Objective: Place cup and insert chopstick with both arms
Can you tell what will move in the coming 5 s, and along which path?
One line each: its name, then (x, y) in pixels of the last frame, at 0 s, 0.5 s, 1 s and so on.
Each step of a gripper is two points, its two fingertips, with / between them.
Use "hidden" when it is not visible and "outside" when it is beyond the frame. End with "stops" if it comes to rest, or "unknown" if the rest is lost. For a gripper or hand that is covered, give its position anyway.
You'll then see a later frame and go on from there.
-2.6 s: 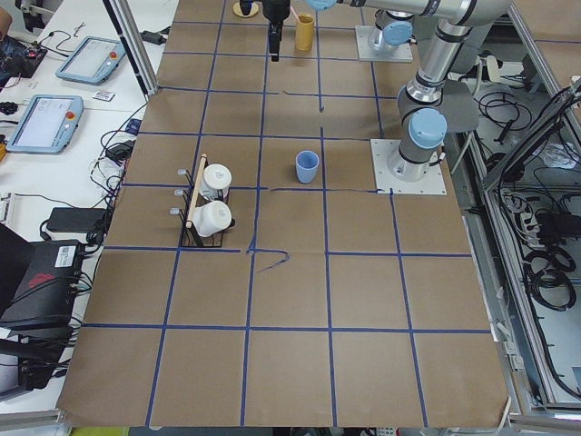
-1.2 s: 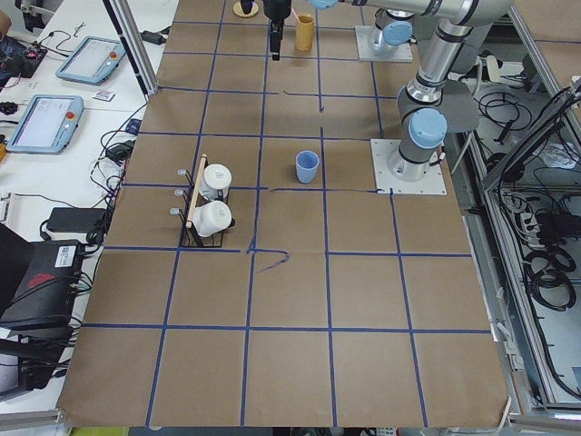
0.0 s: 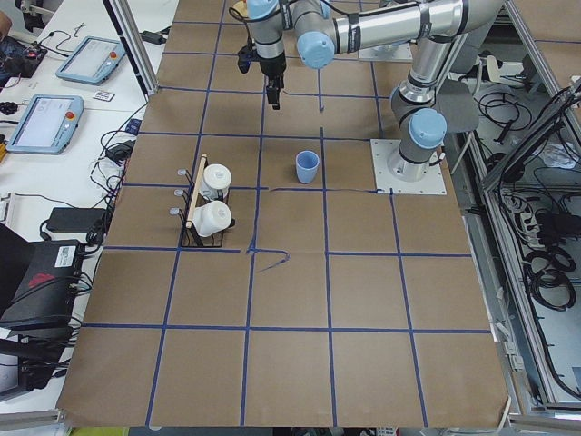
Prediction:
light blue cup: (307, 167) (307, 167) (307, 167) (302, 167) (297, 166) (289, 150) (279, 124) (278, 107) (278, 90) (277, 81) (277, 81)
robot's left gripper: (277, 106)/(280, 87) (293, 152)/(296, 132) (306, 160)/(307, 140) (307, 161)/(307, 151) (300, 157)/(300, 156) (288, 144)/(288, 143) (278, 112)/(278, 111) (275, 82)/(275, 81) (279, 72)/(279, 71) (280, 76)/(281, 71) (265, 64)/(267, 48)

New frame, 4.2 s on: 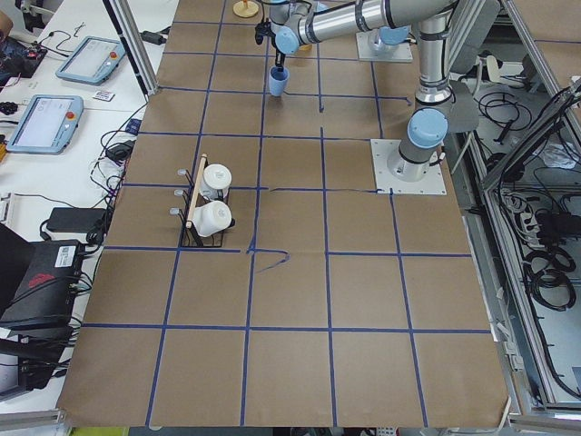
robot's left gripper: (281, 74)/(281, 73) (272, 73)/(274, 62) (269, 53)/(271, 36) (285, 54)/(288, 36) (280, 64)/(280, 45) stops
robot's right gripper: outside outside outside (286, 7)/outside (292, 12)/(291, 2) (290, 11)/(290, 5) (289, 9)/(289, 6) (288, 7)/(288, 6) outside outside outside

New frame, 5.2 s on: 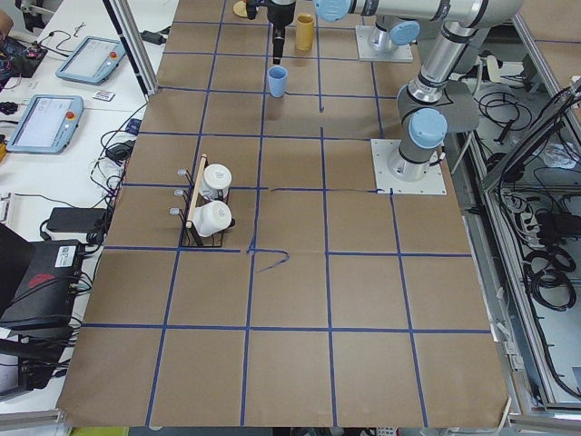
pink chopstick: hidden (270, 25) (271, 43) (271, 58) (271, 61) stops
robot's right gripper: outside (267, 23)/(267, 22) (267, 29)/(267, 28) (267, 32)/(267, 31) (267, 38)/(267, 37) (269, 42)/(269, 40) (269, 44)/(269, 38) (269, 34)/(268, 24) (265, 6)/outside outside outside

